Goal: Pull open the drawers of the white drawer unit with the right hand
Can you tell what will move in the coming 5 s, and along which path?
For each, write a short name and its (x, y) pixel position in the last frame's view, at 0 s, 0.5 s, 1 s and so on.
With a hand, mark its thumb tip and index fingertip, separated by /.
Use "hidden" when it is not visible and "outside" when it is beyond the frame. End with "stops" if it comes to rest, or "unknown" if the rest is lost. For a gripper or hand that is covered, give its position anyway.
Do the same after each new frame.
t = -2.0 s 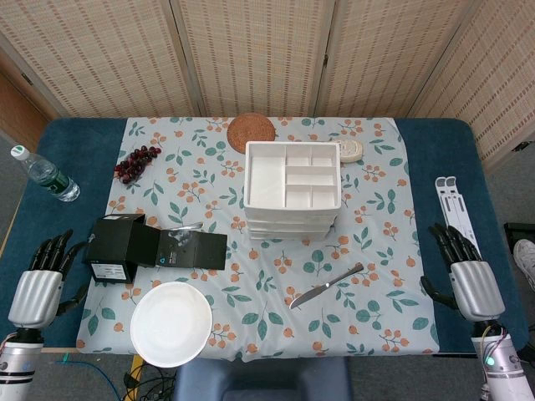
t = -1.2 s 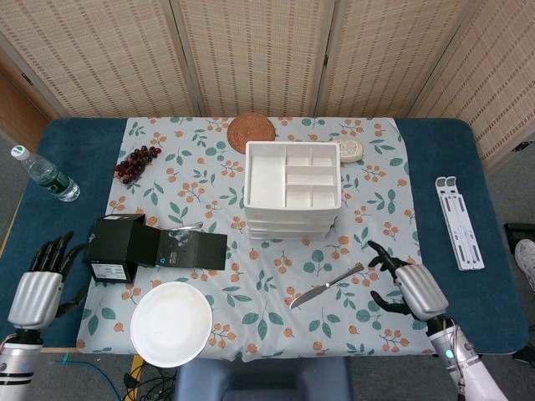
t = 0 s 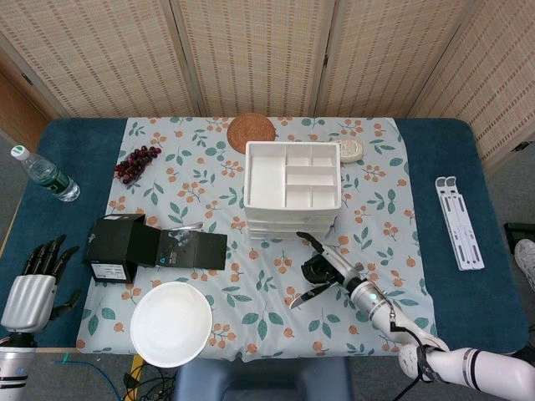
clear plastic drawer: (290, 207) (290, 207) (290, 207) (288, 206) (288, 206) (287, 210) (286, 215) (286, 215) (286, 215) (286, 215) (285, 222)
right hand: (301, 298)/(297, 233) (304, 296)/(283, 229) (305, 294)/(277, 229) (303, 295)/(273, 228) (303, 295)/(273, 228) (303, 296)/(270, 235) (299, 300)/(271, 245) (299, 301)/(280, 252) (304, 297)/(308, 236) (305, 296)/(304, 231) (303, 297)/(298, 248)

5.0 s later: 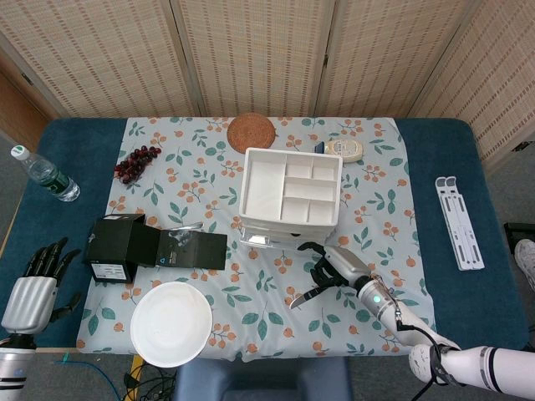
clear plastic drawer: (285, 222) (284, 235) (283, 246) stops
small black cylinder: (295, 232) (294, 246) (294, 256) (294, 260) (294, 260) (294, 260) hidden hidden hidden hidden hidden
right hand: (303, 297)/(298, 248) (301, 300)/(297, 261) (304, 296)/(297, 274) (313, 287)/(296, 267) (313, 287)/(293, 246) (307, 278)/(282, 254) (299, 269)/(273, 252) (297, 267)/(276, 254) stops

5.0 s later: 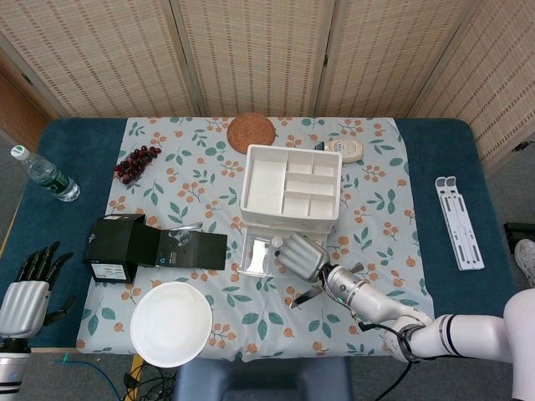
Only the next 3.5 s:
right hand: (295, 265)/(280, 255) (294, 264)/(279, 253) (290, 264)/(272, 254) (291, 289)/(272, 281) (298, 301)/(276, 299) (305, 297)/(280, 295) (314, 296)/(288, 281) (373, 278)/(357, 252)

